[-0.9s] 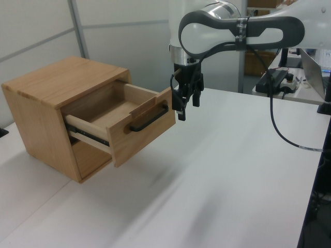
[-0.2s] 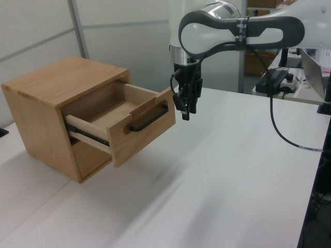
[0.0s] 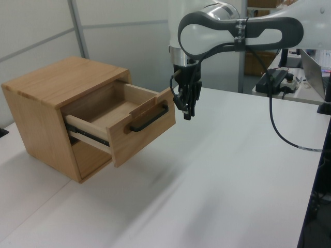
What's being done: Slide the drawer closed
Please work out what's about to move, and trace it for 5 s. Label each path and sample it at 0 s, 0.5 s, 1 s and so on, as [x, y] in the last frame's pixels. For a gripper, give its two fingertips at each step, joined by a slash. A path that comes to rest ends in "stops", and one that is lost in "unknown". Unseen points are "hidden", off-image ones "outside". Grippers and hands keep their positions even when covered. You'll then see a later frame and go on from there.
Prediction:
wooden drawer with black handle: [122, 119] [122, 119] [120, 119] [113, 115] [105, 112] [97, 109] [91, 106] stops
black robot gripper: [187, 119]/[191, 115] [179, 125]/[182, 122] [168, 132]/[170, 130] [152, 129]/[154, 127] [137, 121]/[139, 119] [124, 111]/[127, 109] [113, 99]/[115, 97] [112, 97]/[114, 94] [124, 98]/[126, 96] [150, 107]/[152, 105] [172, 106]/[175, 104]

